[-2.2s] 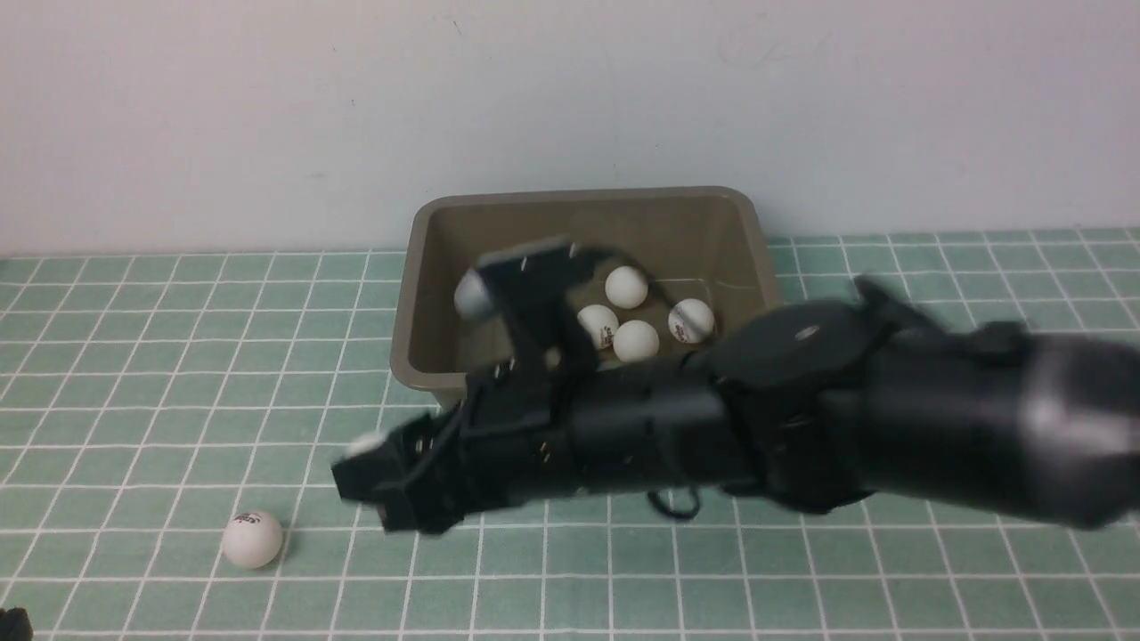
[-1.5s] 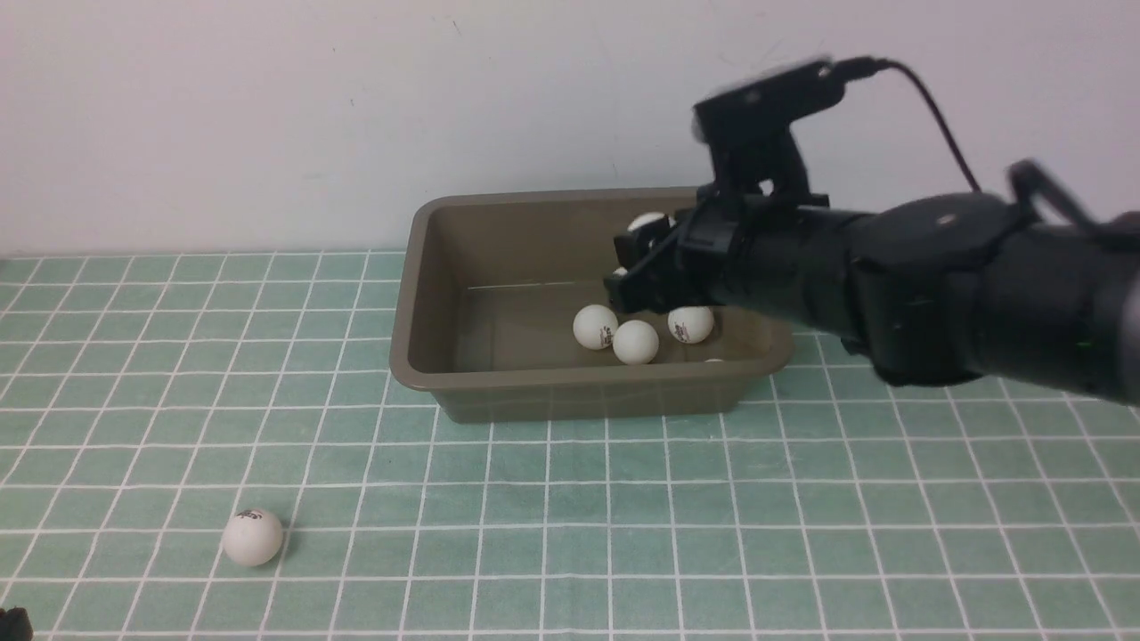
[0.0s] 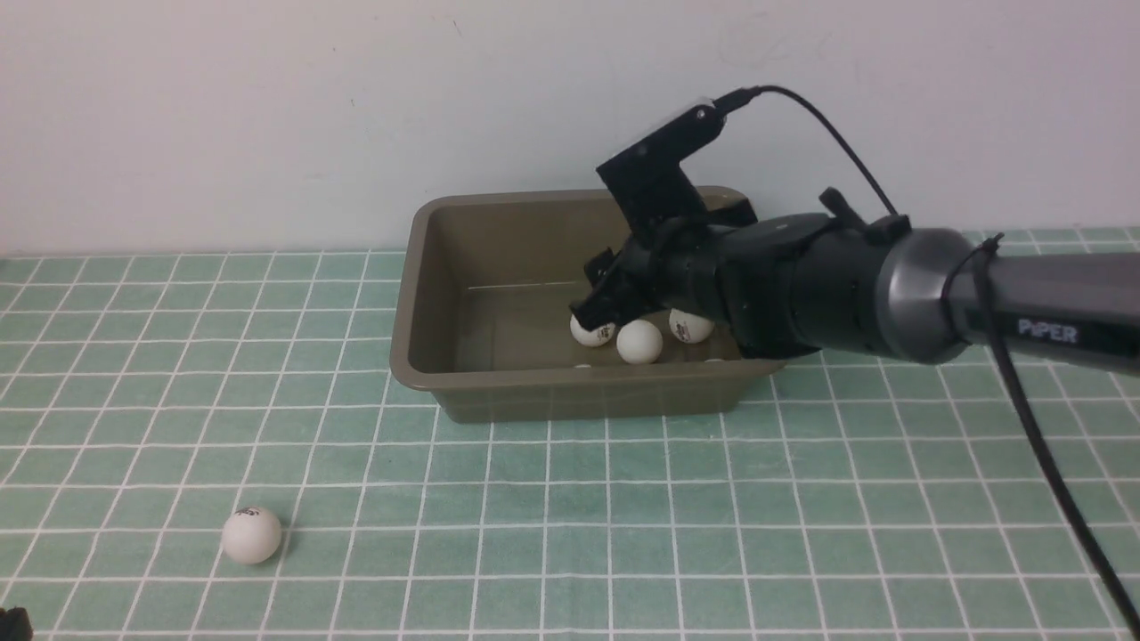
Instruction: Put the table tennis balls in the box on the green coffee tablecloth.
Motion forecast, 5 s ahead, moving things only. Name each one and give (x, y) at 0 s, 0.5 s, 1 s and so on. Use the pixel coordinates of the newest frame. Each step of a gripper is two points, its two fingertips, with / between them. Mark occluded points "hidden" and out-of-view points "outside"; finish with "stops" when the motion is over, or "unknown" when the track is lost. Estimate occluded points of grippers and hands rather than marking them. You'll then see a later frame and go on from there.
white table tennis ball: (582, 385) (542, 386) (501, 388) (468, 390) stops
white table tennis ball: (253, 538) (253, 538) (253, 538) (253, 538) (253, 538) (253, 538) (252, 538) (265, 478) (333, 341) (485, 284) (539, 345)
left gripper: outside outside outside (136, 482)/(62, 474) (210, 468)/(148, 458) (267, 474)/(209, 463) (285, 513)/(222, 503) (300, 479)/(239, 469) (363, 344)/(307, 332) (502, 275)/(451, 265) (513, 278)/(452, 264)

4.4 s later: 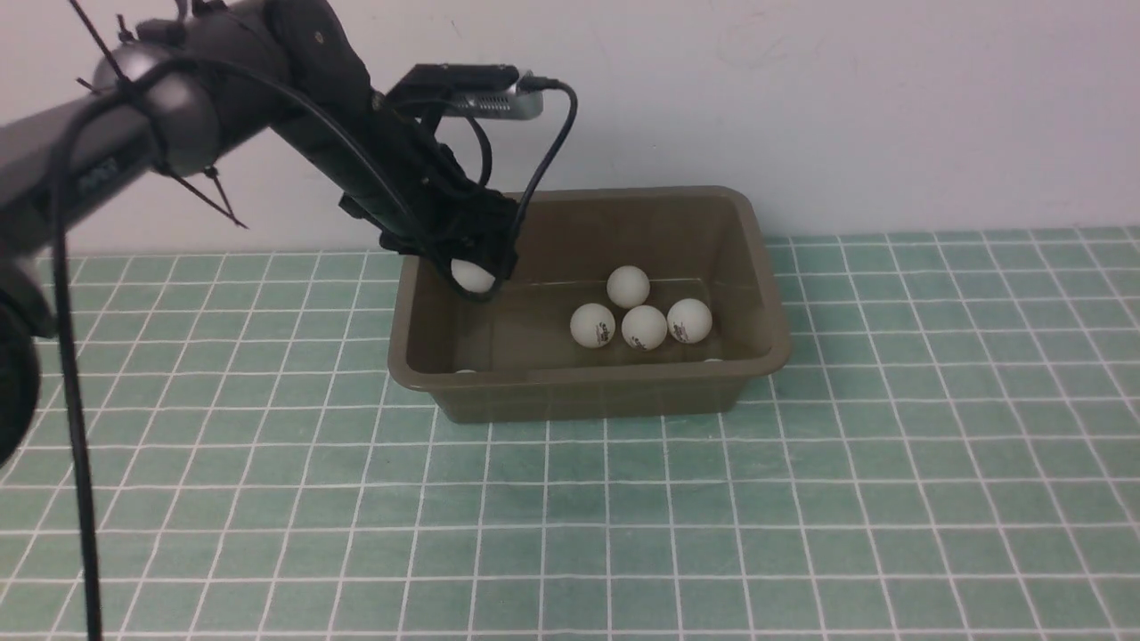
white table tennis ball: (474, 269) (531, 344) (571, 349) (612, 355) (631, 358) (625, 358) stops

